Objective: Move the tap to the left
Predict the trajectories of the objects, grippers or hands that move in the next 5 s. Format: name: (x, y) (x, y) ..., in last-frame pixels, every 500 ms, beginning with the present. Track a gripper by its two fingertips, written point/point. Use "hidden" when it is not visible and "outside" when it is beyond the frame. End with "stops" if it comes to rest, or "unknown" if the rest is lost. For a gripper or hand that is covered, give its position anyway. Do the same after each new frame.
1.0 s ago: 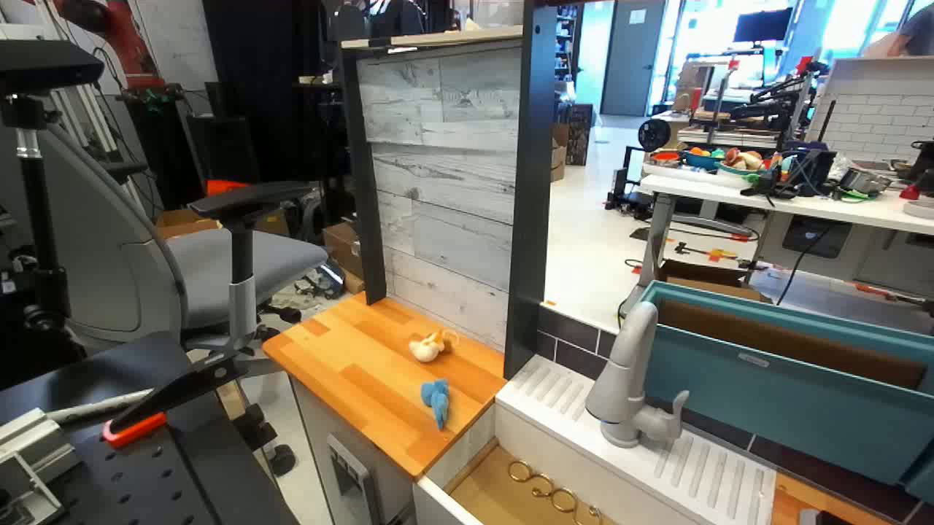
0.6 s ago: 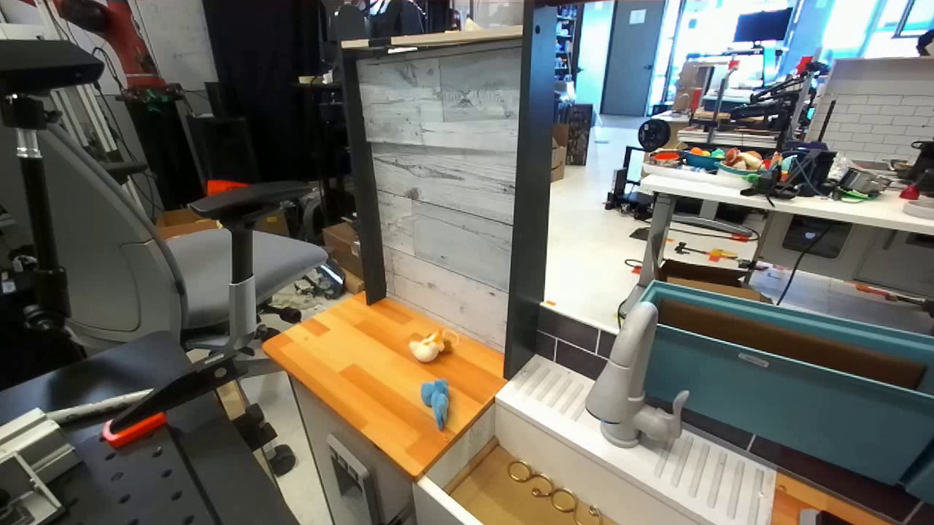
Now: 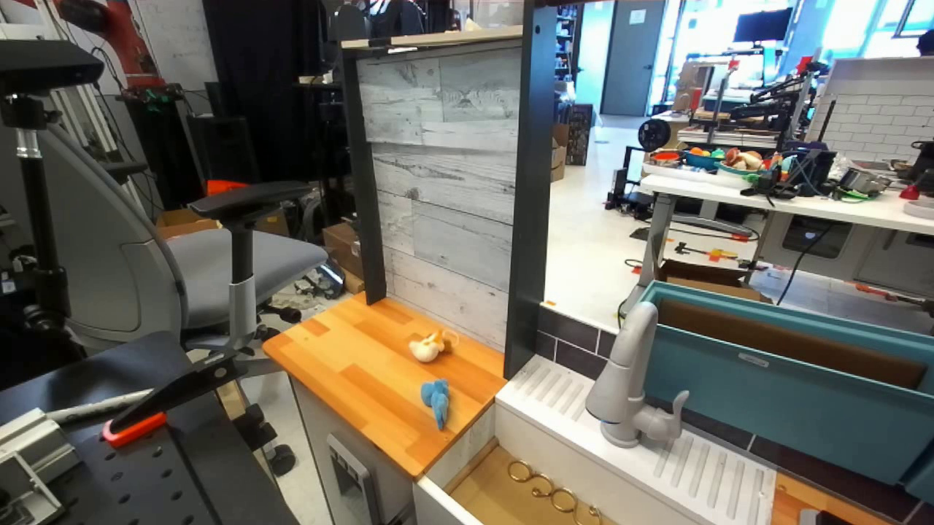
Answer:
gripper: outside outside outside (674, 130)/(469, 142) (683, 291)/(535, 250) (697, 396)/(571, 342) (686, 434)/(581, 380) (666, 413)/(581, 368) (648, 412)/(572, 371) (620, 423)/(553, 387) (607, 417)/(542, 385)

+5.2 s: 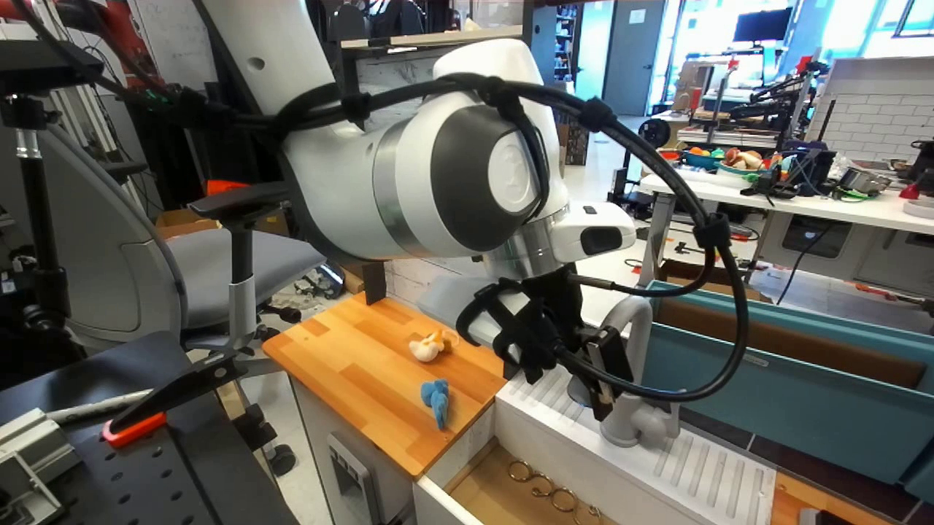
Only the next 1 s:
gripper: (601, 414)/(537, 382) (516, 368)/(467, 344) (471, 352)/(424, 333)

